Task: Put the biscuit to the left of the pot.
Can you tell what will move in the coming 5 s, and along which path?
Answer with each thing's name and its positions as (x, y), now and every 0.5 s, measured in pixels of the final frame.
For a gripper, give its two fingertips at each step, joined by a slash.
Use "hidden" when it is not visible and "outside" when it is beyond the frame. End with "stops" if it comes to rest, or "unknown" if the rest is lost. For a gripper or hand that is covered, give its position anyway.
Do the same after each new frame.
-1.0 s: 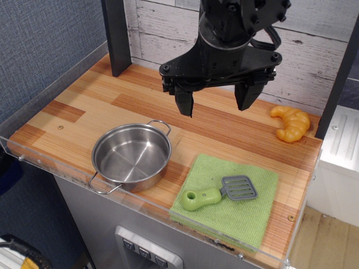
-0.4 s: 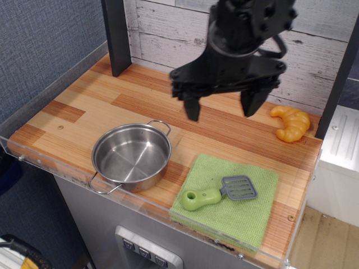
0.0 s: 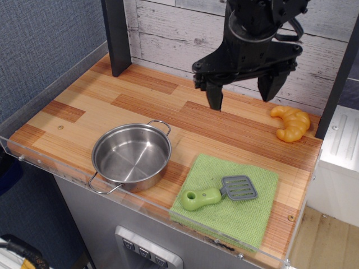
orange toy croissant: (292, 123) (292, 123) (292, 123) (292, 123) (292, 123) (290, 124) (285, 126) (279, 128) (278, 131) (257, 94) (212, 58)
black robot gripper: (217, 110)/(266, 101) (232, 101)/(275, 90) (252, 108)/(292, 95) (270, 124)/(310, 112) (271, 127)/(310, 115) (267, 127)/(304, 115) (265, 131)/(299, 120) (267, 129)/(292, 121) (265, 132)/(291, 124) (245, 95)/(273, 85) (199, 60)/(229, 48)

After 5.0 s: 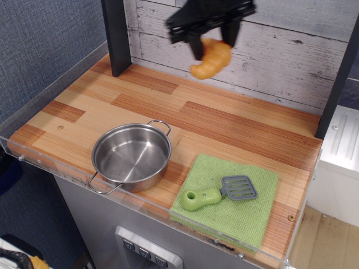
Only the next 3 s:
orange toy croissant: (212, 58) (143, 73) (102, 94) (88, 112) (80, 127) (77, 136) (85, 137)
black robot gripper: (199, 60)/(229, 48) (130, 75)/(161, 62) (90, 96)/(119, 83) (76, 113)/(105, 103) (68, 128)/(96, 117) (65, 139)/(100, 124) (72, 140)/(109, 123)

